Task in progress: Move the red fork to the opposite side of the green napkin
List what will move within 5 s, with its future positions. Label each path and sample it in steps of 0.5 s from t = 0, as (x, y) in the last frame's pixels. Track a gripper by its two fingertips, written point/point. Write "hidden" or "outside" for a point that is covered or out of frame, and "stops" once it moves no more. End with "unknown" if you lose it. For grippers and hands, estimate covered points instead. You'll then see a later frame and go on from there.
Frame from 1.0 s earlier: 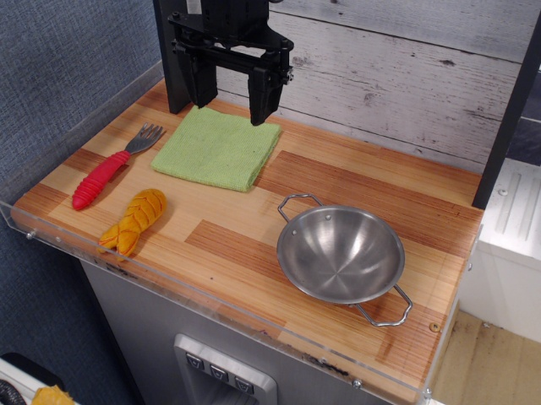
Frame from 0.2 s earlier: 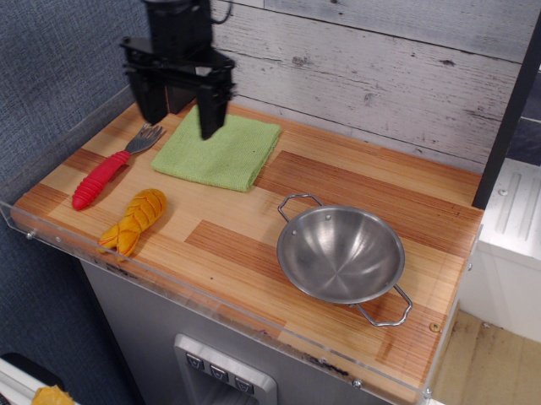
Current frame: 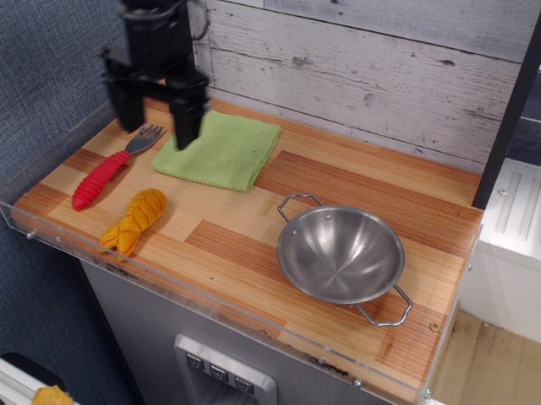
red-handled fork: (115, 166) (115, 166) (115, 166) (115, 166) (115, 166) (143, 121) (208, 109) (286, 146) (274, 151) (270, 162) (283, 168)
black robot gripper: (131, 131)/(183, 149) (82, 161)/(132, 177) (53, 186)/(103, 196) (62, 193)/(105, 203) (74, 197)/(103, 204) (102, 147)/(137, 156) (167, 134)/(201, 145) (244, 172)/(275, 185) (237, 181)/(266, 192) (232, 190)/(261, 201) (244, 193)/(274, 205)

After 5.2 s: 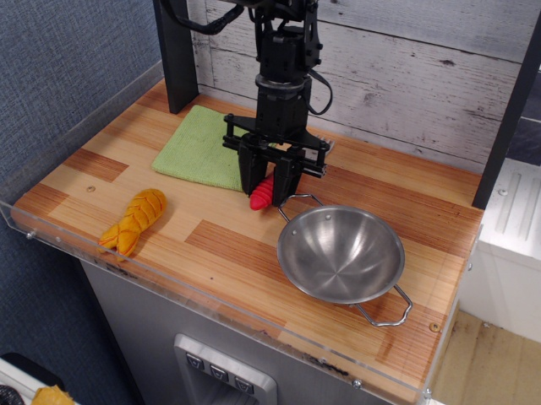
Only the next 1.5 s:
black robot gripper: (249, 194)/(279, 207) (245, 185)/(281, 198) (217, 149)/(267, 165) (194, 120)/(256, 139)

